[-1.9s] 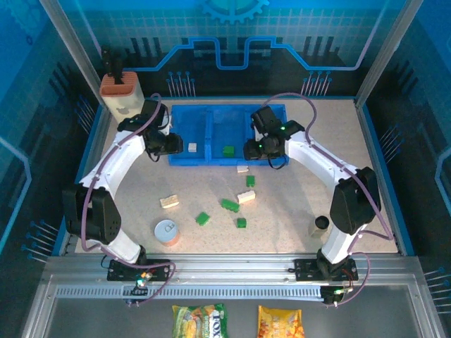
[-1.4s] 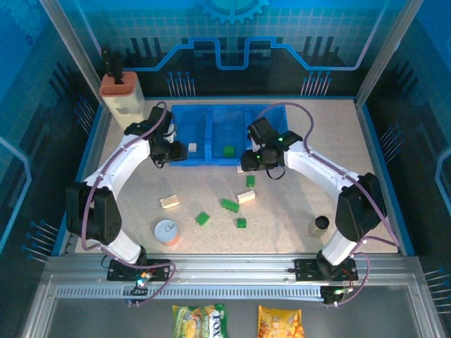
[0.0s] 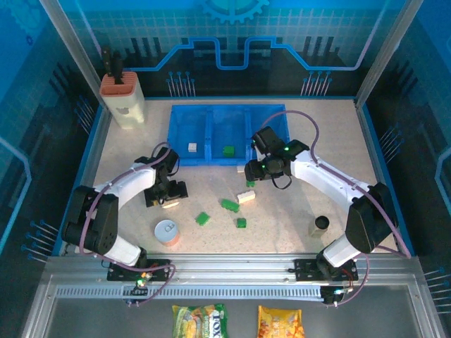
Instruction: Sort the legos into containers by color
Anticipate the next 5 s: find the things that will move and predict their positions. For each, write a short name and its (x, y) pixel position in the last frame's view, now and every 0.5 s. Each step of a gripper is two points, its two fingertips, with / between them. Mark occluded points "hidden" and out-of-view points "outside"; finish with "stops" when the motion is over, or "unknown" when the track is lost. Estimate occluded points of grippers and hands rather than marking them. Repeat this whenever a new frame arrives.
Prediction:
long white lego brick: (169, 201) (170, 202) (173, 191) (178, 172) (183, 153) (187, 143) (189, 139) (190, 137) stops
robot's left gripper: (158, 203)/(181, 197) (162, 203)/(180, 199) (164, 202)/(179, 198) (168, 180)/(183, 177) (175, 154)/(190, 151) (182, 137)/(196, 135) (184, 135)/(197, 134) (183, 137)/(197, 135) (183, 137)/(199, 136) (179, 131)/(196, 129) (169, 139)/(187, 137)
robot's right gripper: (250, 175)/(263, 173) (250, 176)/(263, 174) (250, 177)/(263, 175) (252, 176)/(265, 173) (255, 178)/(268, 176) (256, 179)/(270, 177) (257, 180)/(271, 178) (258, 181)/(271, 179) (255, 184)/(269, 182) (247, 190)/(261, 187) (232, 195)/(252, 194)

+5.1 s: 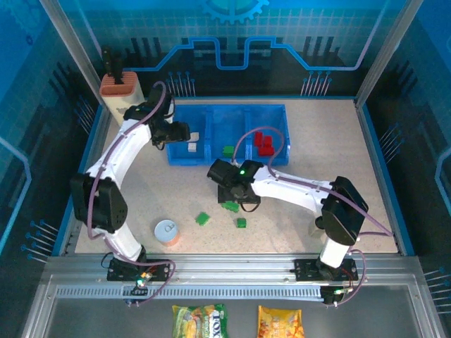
robot's left gripper: (166, 140)/(185, 137) (156, 153)/(176, 152) (157, 150)/(176, 148) (157, 149)/(176, 148) (157, 149)/(176, 148) (158, 150)/(177, 148) (160, 152)/(179, 150) (161, 155)/(180, 151) (164, 165)/(183, 161) (171, 178)/(189, 175) (181, 188)/(199, 186)
robot's right gripper: (227, 196)/(251, 197) (223, 201)/(246, 208) (220, 205)/(241, 212) (223, 206)/(239, 212) (224, 204)/(240, 209) (220, 196)/(237, 198) (223, 174)/(239, 175) (221, 152)/(237, 153) (218, 144)/(233, 144) (221, 146)/(237, 147) (220, 145)/(237, 146)

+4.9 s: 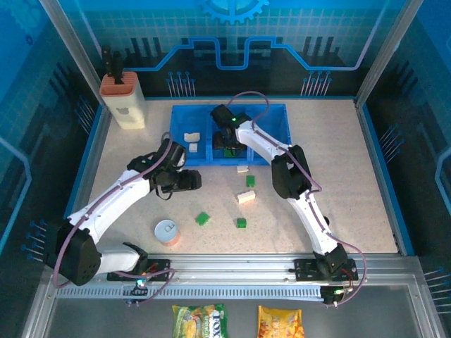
robot's left gripper: (178, 186)/(197, 184) (190, 200)/(206, 201) (193, 213)/(206, 215) (198, 218)/(211, 221) (200, 223)/(210, 226) (199, 223)/(209, 226) (206, 215)/(215, 218) (214, 183)/(223, 184) (218, 155)/(227, 156) (223, 138)/(231, 138) (223, 134)/(231, 135)
robot's right gripper: (220, 146)/(237, 147) (220, 137)/(239, 137) (234, 146)/(254, 147) (240, 153)/(260, 153) (240, 154)/(260, 155) (240, 154)/(260, 155) (243, 155)/(264, 156) (256, 159)/(276, 160) (262, 161)/(283, 163) (267, 166)/(289, 168) (269, 171)/(290, 172)

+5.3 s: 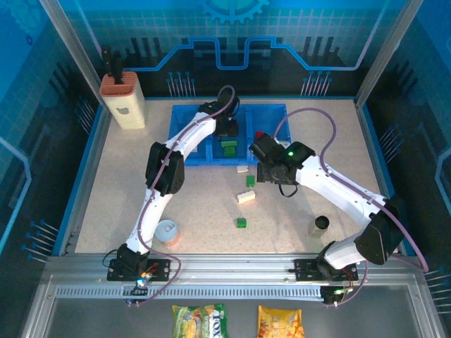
long white lego brick: (246, 196) (246, 196) (246, 196) (246, 196) (246, 196) (246, 196) (246, 196) (245, 196) (242, 192) (231, 180) hidden
robot's left gripper: (223, 133)/(232, 133) (223, 133)/(233, 133) (218, 128)/(228, 128) (194, 144)/(204, 143) (176, 151)/(188, 151) (170, 162)/(181, 163) (170, 160)/(182, 162) (171, 161)/(182, 162) (170, 160)/(181, 161) (166, 160)/(178, 160) (156, 152)/(168, 152)
robot's right gripper: (266, 175)/(288, 176) (263, 178)/(285, 179) (256, 182)/(277, 181) (248, 186)/(269, 184) (239, 197)/(261, 191) (235, 200)/(257, 194) (236, 199)/(256, 194) (237, 200)/(255, 195) (238, 199)/(253, 195) (223, 182)/(237, 178) (196, 160)/(211, 157)

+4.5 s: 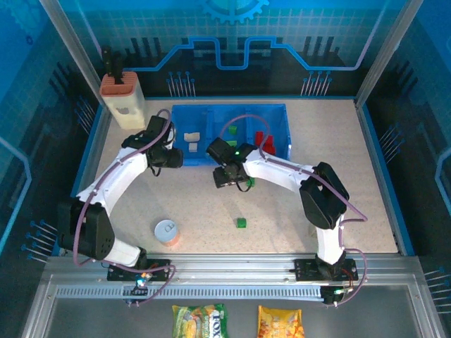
long white lego brick: (231, 180) hidden hidden hidden hidden (189, 156) stops
robot's left gripper: (166, 160)/(178, 160) (156, 152)/(168, 152) (153, 151)/(165, 150) stops
robot's right gripper: (222, 182)/(237, 178) (196, 160)/(211, 157) (182, 151)/(197, 150) (181, 149)/(195, 150) (179, 148)/(196, 149) (179, 148)/(197, 148) (188, 147)/(206, 145) (218, 167)/(234, 165) (243, 181)/(257, 180) (247, 184)/(259, 183) (248, 183)/(257, 183)

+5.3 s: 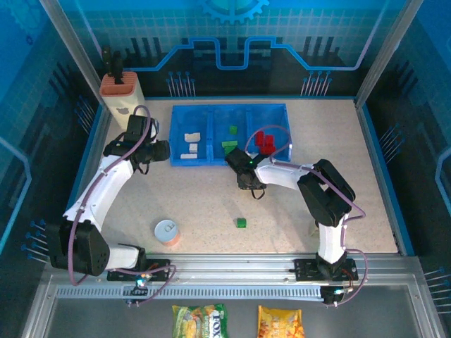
robot's left gripper: (153, 151)/(165, 150) (153, 151)/(165, 150) (153, 151)/(165, 150) (152, 154)/(165, 153) (154, 163)/(166, 162) stops
robot's right gripper: (248, 183)/(256, 183) (240, 180)/(248, 180) (230, 163)/(238, 163) (222, 147)/(230, 146) (220, 138)/(227, 138) (218, 137)/(227, 137) (220, 138)/(229, 137) (226, 150)/(235, 149) (236, 171)/(246, 170) (232, 175)/(247, 173) (232, 173)/(247, 171)

